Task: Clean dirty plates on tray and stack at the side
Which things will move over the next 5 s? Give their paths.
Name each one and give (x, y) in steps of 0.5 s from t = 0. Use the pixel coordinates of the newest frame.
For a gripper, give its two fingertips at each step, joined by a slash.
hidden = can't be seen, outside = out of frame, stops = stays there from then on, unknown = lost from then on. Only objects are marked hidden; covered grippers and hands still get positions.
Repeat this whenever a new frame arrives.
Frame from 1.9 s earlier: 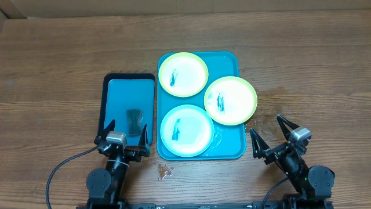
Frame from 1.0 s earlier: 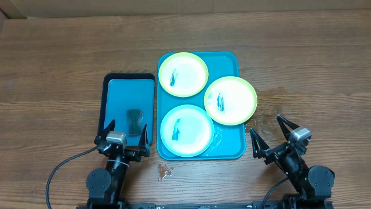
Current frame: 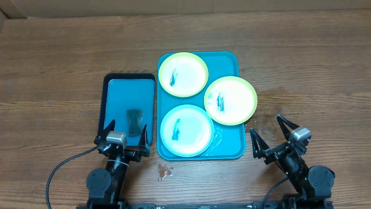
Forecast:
robot's left gripper: (115, 121)/(145, 125) (115, 121)/(145, 125) (115, 121)/(145, 125) (115, 121)/(145, 125) (115, 121)/(145, 125) (115, 121)/(145, 125) (115, 121)/(145, 125) (113, 117)/(144, 122) (107, 109)/(139, 109) (116, 112)/(146, 107) (101, 113)/(132, 104)
robot's right gripper: (251, 129)/(277, 116) (251, 129)/(277, 116) (251, 129)/(277, 116) (251, 129)/(277, 116) (251, 129)/(277, 116) (251, 129)/(277, 116) (251, 129)/(277, 116) (252, 129)/(277, 114) (261, 106)/(288, 97) (232, 92)/(253, 96) (209, 129)/(219, 129)

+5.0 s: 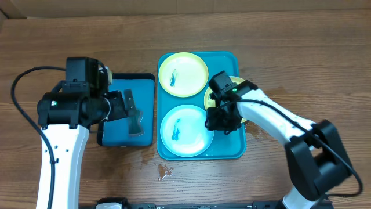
dark green sponge: (134, 122) (134, 122) (134, 122) (137, 122) (134, 122) (138, 124) (141, 122) (142, 120) (155, 101) (165, 108) (176, 115)
robot's left gripper: (101, 113)/(132, 104) (110, 118)/(138, 109) (125, 121)/(147, 114) (138, 126)/(138, 126) (138, 121)/(143, 120) (141, 124)/(141, 124) (135, 125)/(145, 123) (138, 128)/(138, 128) (168, 100)/(169, 100) (181, 117)/(181, 117) (164, 119)/(164, 119)
robot's right gripper: (209, 129)/(219, 129) (209, 125)/(214, 125) (209, 131)/(209, 131) stops

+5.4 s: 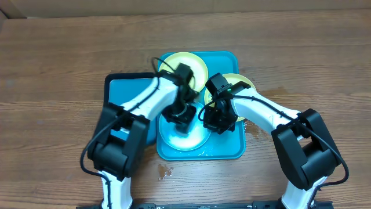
light blue plate: (185, 125) (183, 124) (184, 120) (185, 119) (184, 121) (182, 122) (182, 122) (167, 105) (153, 88) (130, 80) (120, 82)
dark green sponge: (184, 121) (173, 122) (174, 117) (189, 115) (185, 114) (165, 108) (153, 96) (144, 107) (135, 117) (131, 121) hidden
robot's left gripper: (187, 126)/(187, 126) (167, 132)/(167, 132) (168, 118)/(168, 118) (207, 117)/(207, 117) (176, 125)/(176, 125) (153, 111)/(153, 111) (147, 96)/(148, 96) (126, 116)/(131, 114) (102, 102)/(130, 89) (72, 97)/(104, 79) (65, 93)/(98, 76)
robot's right gripper: (210, 131)/(210, 131) (210, 131)/(210, 131) (209, 130)/(209, 130) (210, 130)/(210, 130) (209, 131)/(210, 131) (207, 131)/(208, 131) (208, 131)/(208, 131) (208, 130)/(208, 130) (191, 87)/(192, 87) (159, 72)/(159, 72) (153, 76)/(153, 76)

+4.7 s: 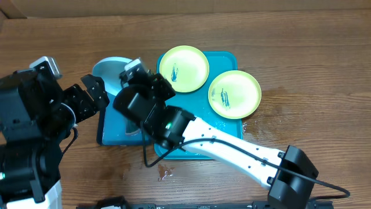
light blue plate: (119, 80) (120, 84) (122, 83) (205, 68) (288, 53) (285, 96) stops
yellow plate: (235, 95) (235, 95) (235, 95) (235, 95) (235, 95) (235, 95) (235, 95) (229, 98) (223, 100) (215, 105) (205, 109)
robot's left gripper: (68, 98)/(101, 81) (65, 93)/(98, 76) (65, 94)/(98, 76) (68, 95)/(100, 77) (74, 97)/(105, 79) (75, 96)/(106, 78) (75, 97)/(106, 80) (76, 100)/(108, 84) (78, 104)/(110, 89) (102, 116)/(121, 107) (131, 125)/(131, 125)
robot's right gripper: (154, 73)/(154, 73) (151, 78)/(151, 78) (154, 80)/(154, 80) (185, 62)/(185, 62) (311, 79)/(311, 79) (298, 110)/(305, 117) (263, 84)/(278, 91) (258, 95)/(266, 97) (260, 104)/(260, 104) (228, 115)/(228, 115) (228, 115)/(229, 115)

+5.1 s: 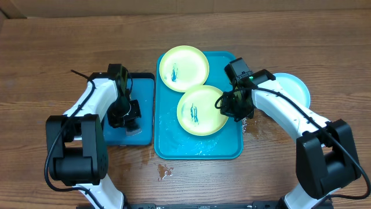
yellow plate: (203, 110) (202, 109) (202, 109) (202, 109) (202, 109) (202, 109) (203, 110) (203, 110) (204, 113) (205, 117) (205, 118)
dark green sponge: (132, 121) (131, 119) (132, 119) (132, 117) (133, 115) (133, 116) (131, 112) (129, 108) (151, 109) (189, 113) (206, 117)
robot's left gripper: (131, 126)/(132, 126) (128, 116)/(130, 116) (129, 120)/(137, 117) (131, 124)/(131, 124) (133, 117)/(133, 117) (132, 121)/(136, 119) (129, 121)/(138, 119) (131, 124)/(131, 124) (146, 85)/(146, 85) (203, 104)/(203, 104) (183, 117)/(184, 117)
robot's right gripper: (228, 114)/(229, 115) (228, 113)/(228, 113) (228, 113)/(228, 113) (228, 113)/(228, 113) (228, 113)/(228, 113) (228, 114)/(228, 114) (228, 114)/(228, 114) (228, 114)/(228, 114) (227, 112)/(228, 112) (230, 122)/(230, 122) (229, 125)/(229, 125)

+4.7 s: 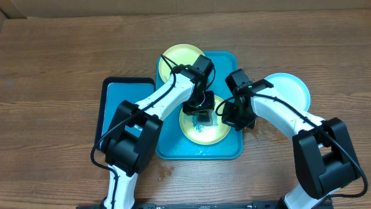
yellow plate: (205, 119) (206, 118) (205, 117) (204, 117) (206, 117) (207, 117) (207, 118) (199, 116) (179, 110) (151, 105) (128, 102)
dark green sponge: (204, 115) (207, 118) (206, 121) (191, 123) (195, 116) (180, 112) (152, 110) (135, 113) (133, 121) (132, 128) (132, 128)
robot's left gripper: (205, 114)/(205, 114) (187, 113)/(187, 113) (212, 126)/(213, 126) (179, 121)/(179, 121) (183, 107)/(183, 107) (204, 115)/(204, 115) (164, 104)/(164, 104) (128, 123)/(131, 122) (114, 112)/(134, 105) (78, 94)/(113, 78) (77, 101)/(112, 85)
robot's right gripper: (231, 125)/(231, 125) (229, 125)/(229, 125) (231, 125)/(231, 125) (227, 126)/(227, 126) (229, 126)/(229, 126) (231, 126)/(232, 126) (232, 127)/(232, 127) (232, 127)/(232, 127) (229, 110)/(229, 110) (178, 100)/(178, 100) (155, 91)/(156, 91)

